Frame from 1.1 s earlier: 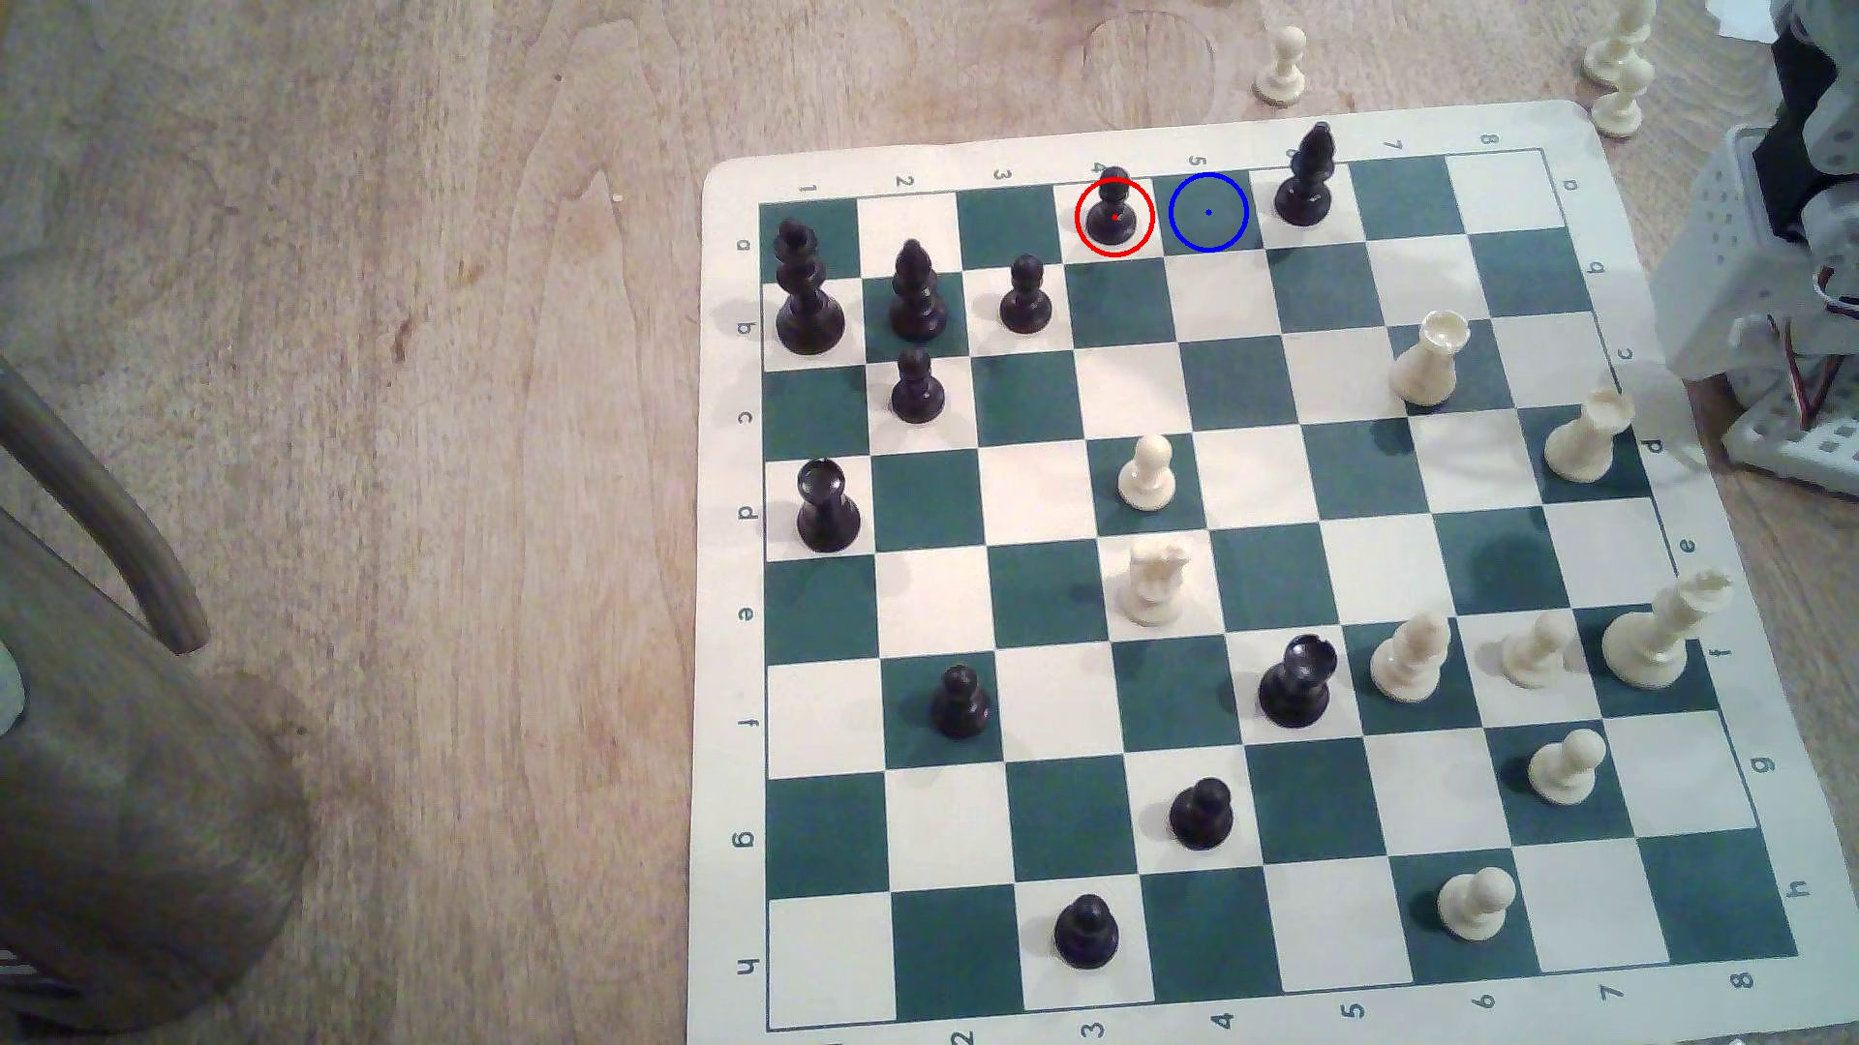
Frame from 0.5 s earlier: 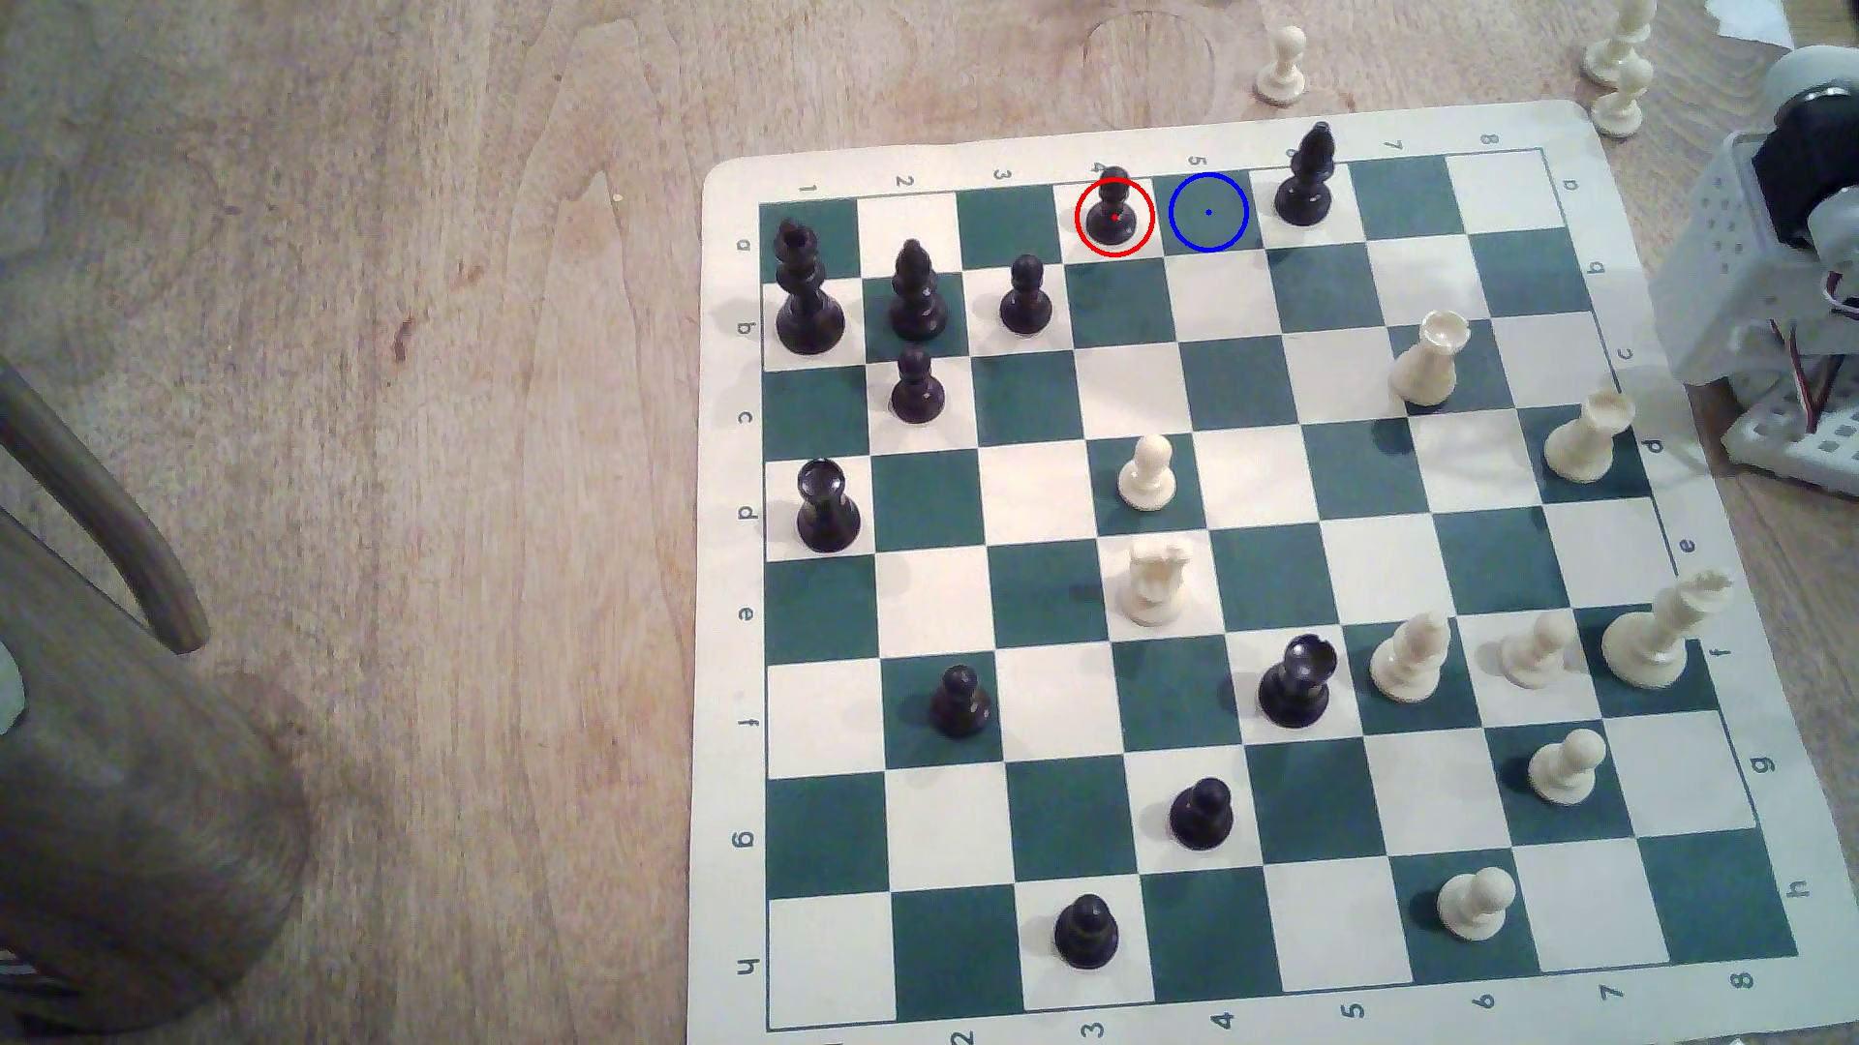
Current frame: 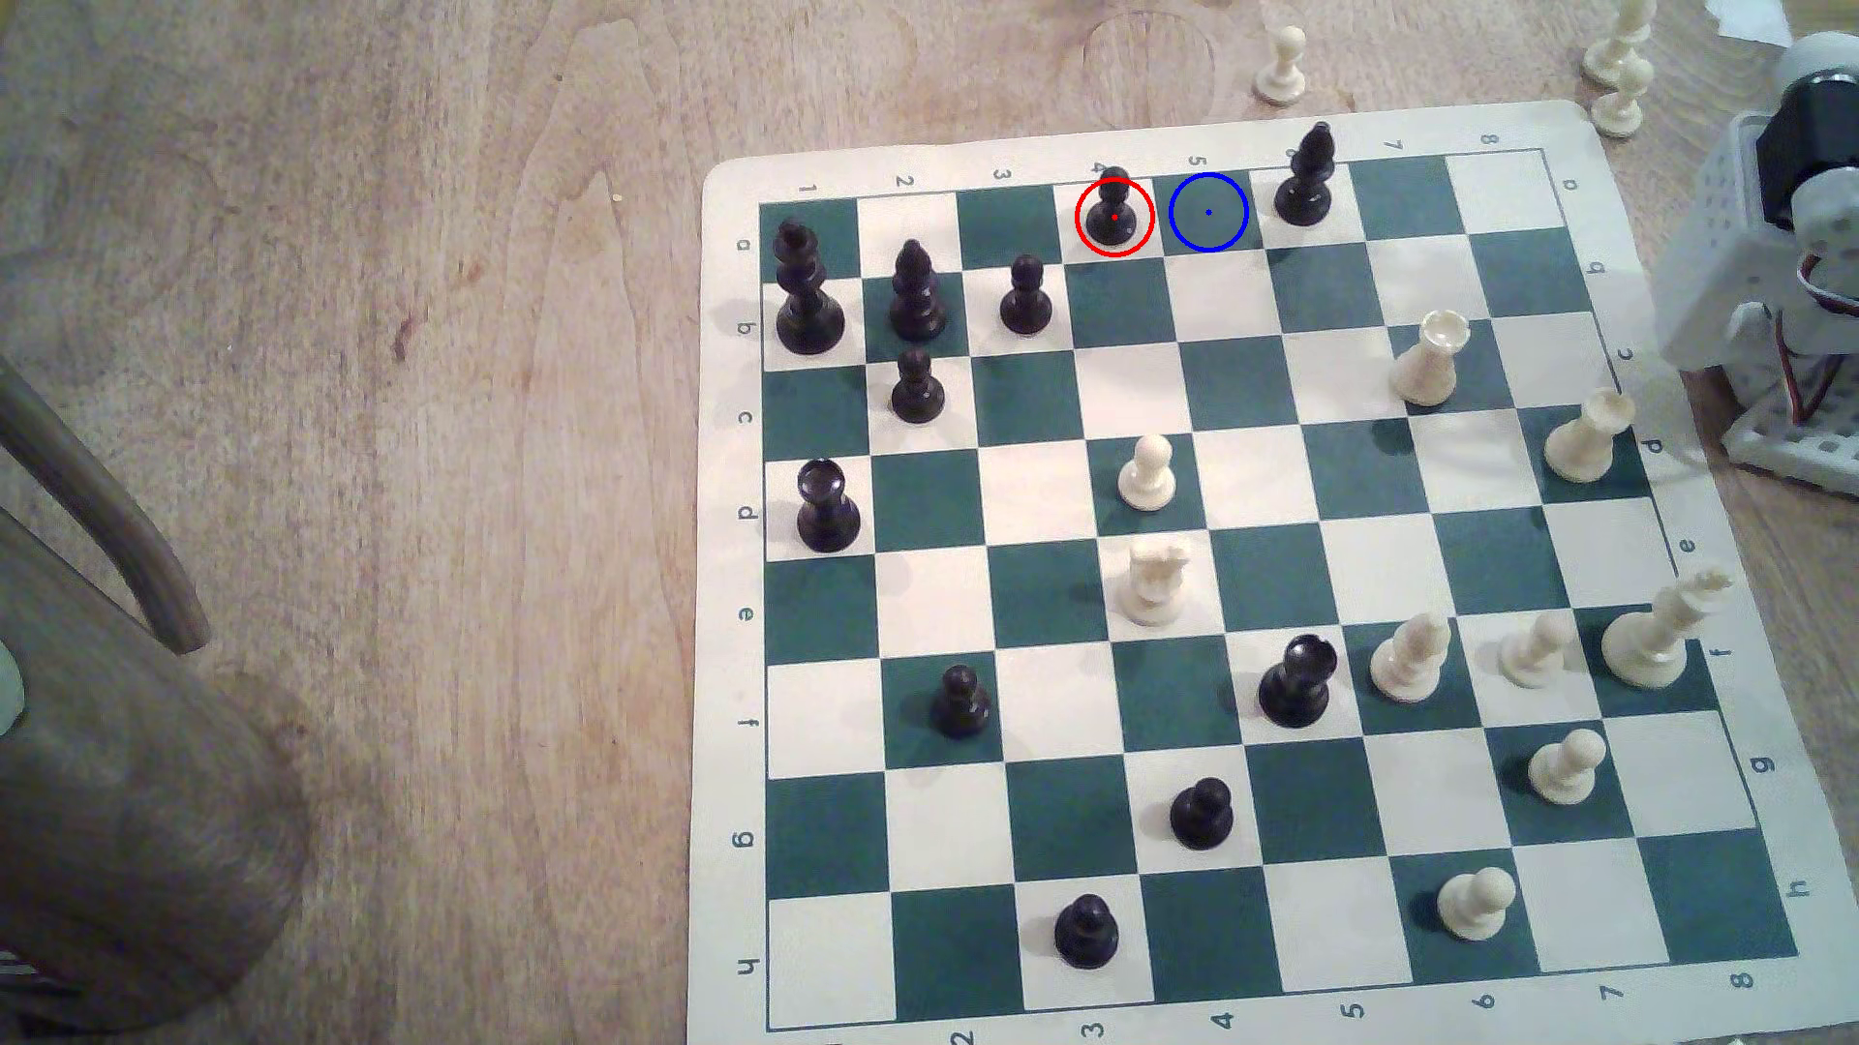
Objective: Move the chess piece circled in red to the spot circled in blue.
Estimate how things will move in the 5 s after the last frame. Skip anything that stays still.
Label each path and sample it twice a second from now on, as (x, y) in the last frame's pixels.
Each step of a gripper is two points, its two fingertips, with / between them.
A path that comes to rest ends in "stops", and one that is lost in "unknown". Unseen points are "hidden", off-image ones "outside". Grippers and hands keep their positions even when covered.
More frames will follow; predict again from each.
black pawn: (1112, 206) (1112, 206) (1112, 206) (1112, 206) (1112, 206) (1112, 206) (1112, 206) (1112, 206) (1112, 206) (1112, 206) (1111, 164)
gripper: outside outside (1286, 31)/(1286, 31) (1307, 155)/(1312, 140) (1233, 233)/(1239, 214) (1172, 264)/(1184, 233) (1140, 264)/(1154, 233) (1104, 239)/(1120, 206) (1085, 231)/(1101, 198) (1087, 230)/(1093, 216) (1055, 179)/(1061, 167)

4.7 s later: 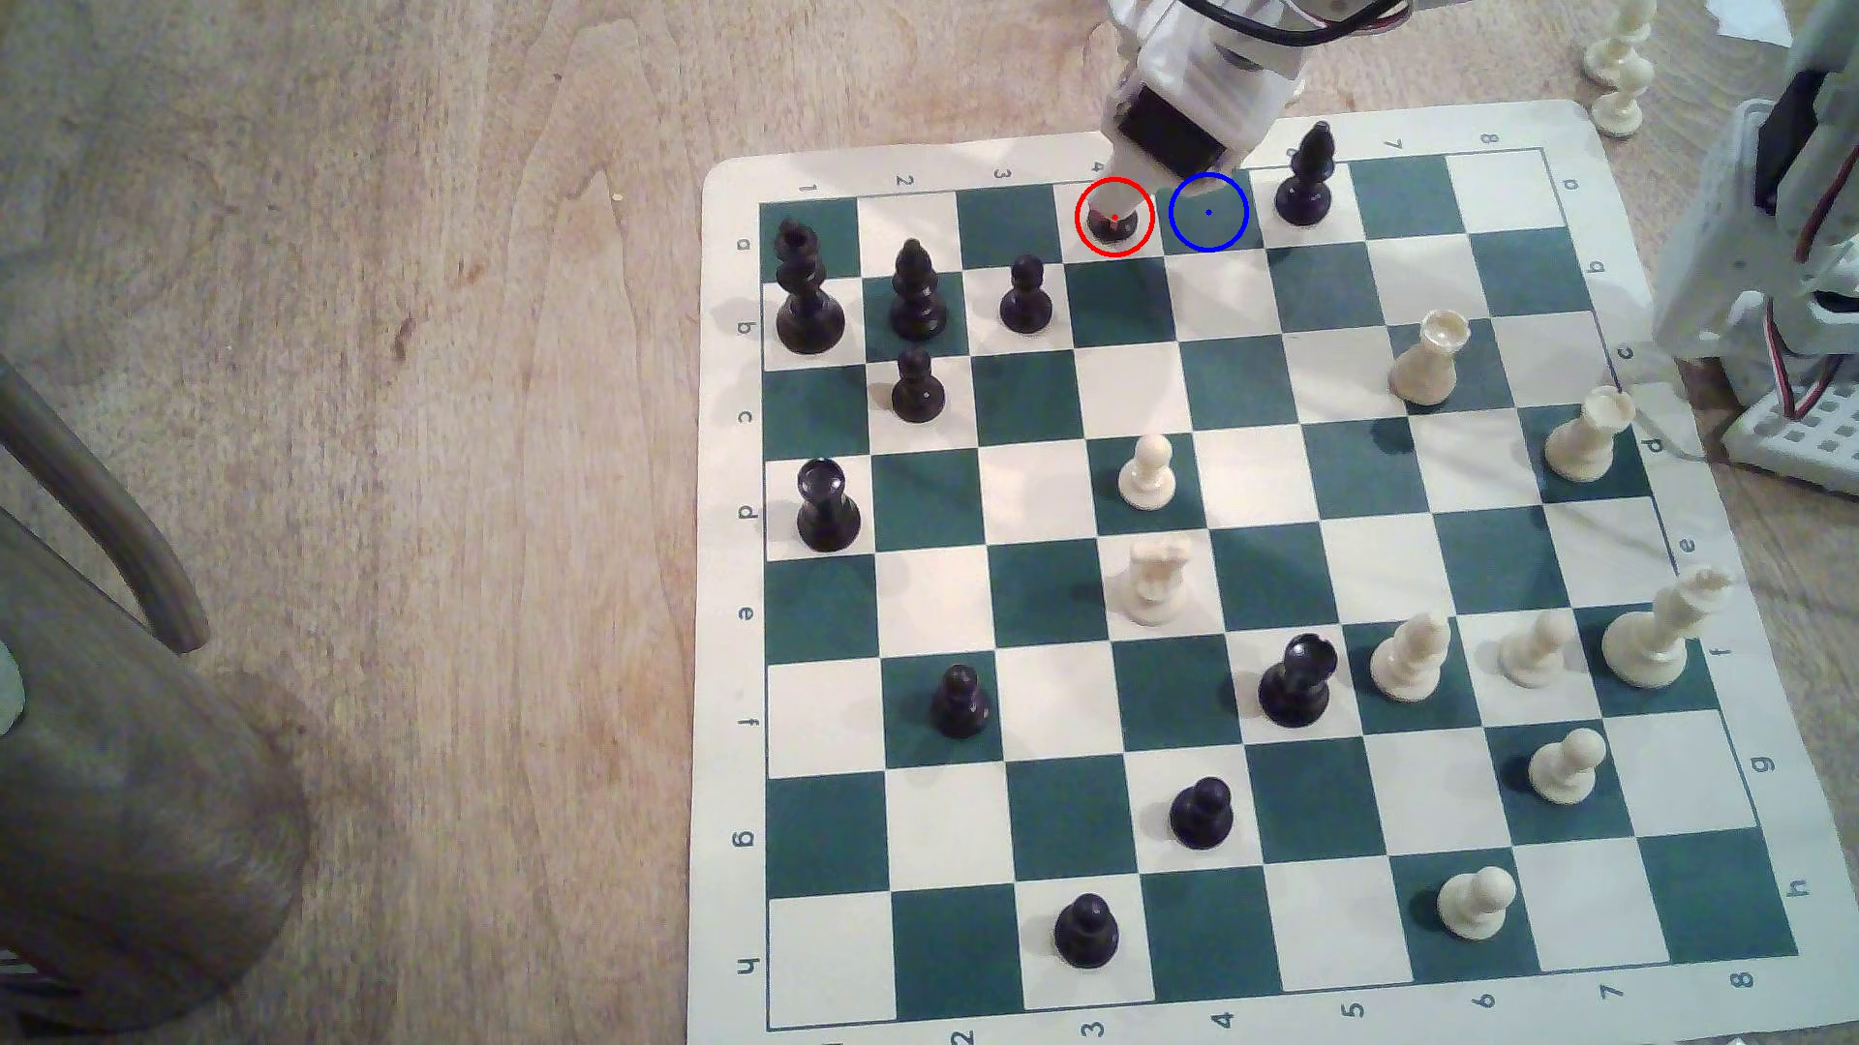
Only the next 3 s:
black pawn: (1112, 206) (1110, 136) (1178, 144) (1216, 191) (1210, 205) stops
gripper: (1087, 230)/(1093, 218) (1074, 171)/(1080, 158) (1184, 178)/(1189, 165) (1195, 223)/(1200, 211) (1178, 218)/(1183, 206) (1181, 204)/(1187, 191) (1157, 190)/(1162, 177)

